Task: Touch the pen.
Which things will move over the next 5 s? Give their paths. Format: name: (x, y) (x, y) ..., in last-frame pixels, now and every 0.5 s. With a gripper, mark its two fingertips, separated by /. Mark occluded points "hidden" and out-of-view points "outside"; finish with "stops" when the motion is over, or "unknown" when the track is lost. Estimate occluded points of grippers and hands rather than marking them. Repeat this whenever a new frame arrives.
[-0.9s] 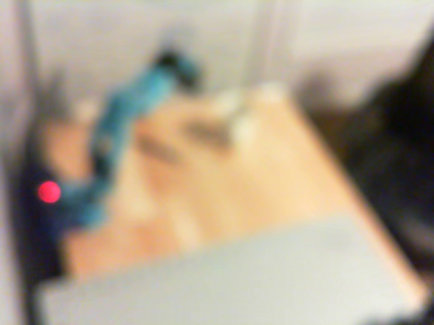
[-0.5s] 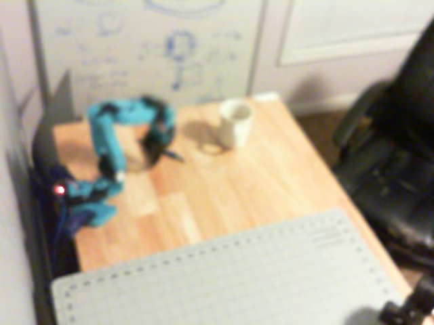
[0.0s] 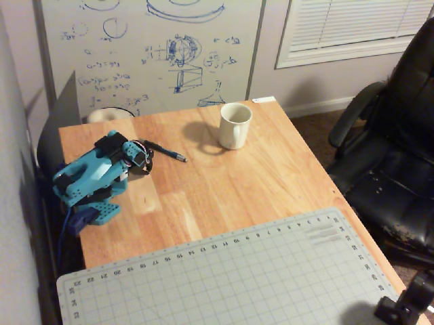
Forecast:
robot gripper: (147, 174)/(144, 171) (148, 174)/(144, 171) (150, 169)/(147, 165) (152, 163)/(151, 158) (161, 150)/(161, 145) (165, 148)/(164, 142) (165, 149)/(164, 143) stops

